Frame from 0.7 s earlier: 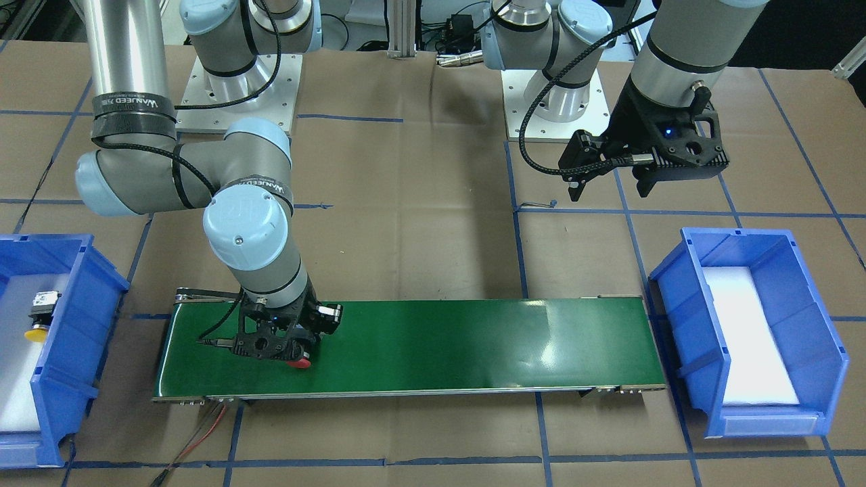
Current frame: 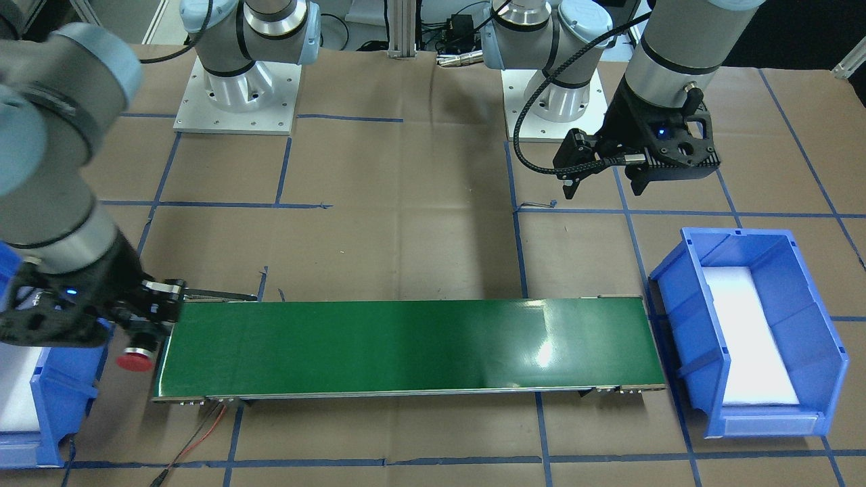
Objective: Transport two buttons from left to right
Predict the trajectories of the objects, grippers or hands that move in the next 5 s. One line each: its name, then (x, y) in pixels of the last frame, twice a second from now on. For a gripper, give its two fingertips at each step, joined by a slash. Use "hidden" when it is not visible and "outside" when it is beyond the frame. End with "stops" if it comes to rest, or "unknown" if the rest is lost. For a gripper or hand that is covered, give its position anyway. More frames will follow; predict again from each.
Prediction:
red push button: (138, 350) hidden hidden hidden hidden (12, 387) stops
robot's right gripper: (177, 330)/(145, 329) (4, 310)/outside outside outside (8, 374)/outside (18, 374)/outside (23, 374)/outside (2, 367)/outside outside (15, 243)/outside (213, 189)/(132, 199)

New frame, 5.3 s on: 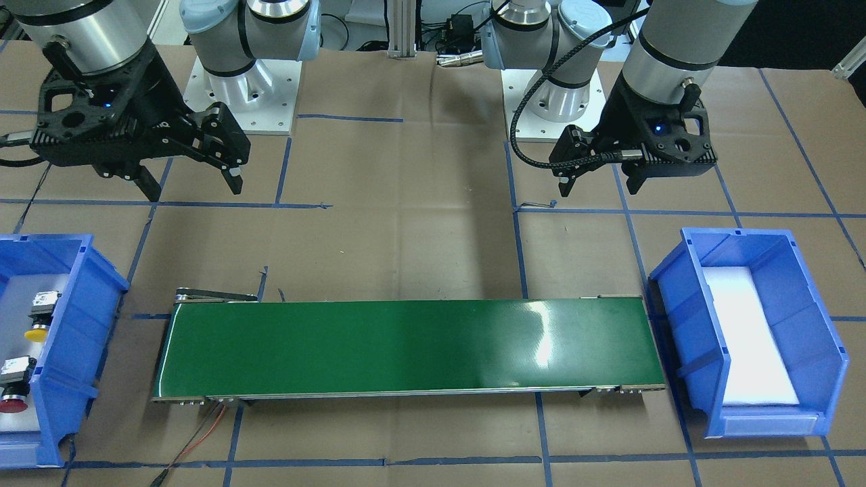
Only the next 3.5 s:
robot's right gripper: (244, 179)/(168, 182) (259, 163)/(185, 155) (248, 167)/(179, 157) (245, 170)/(176, 163) (254, 174)/(185, 172) (255, 177)/(186, 175) stops

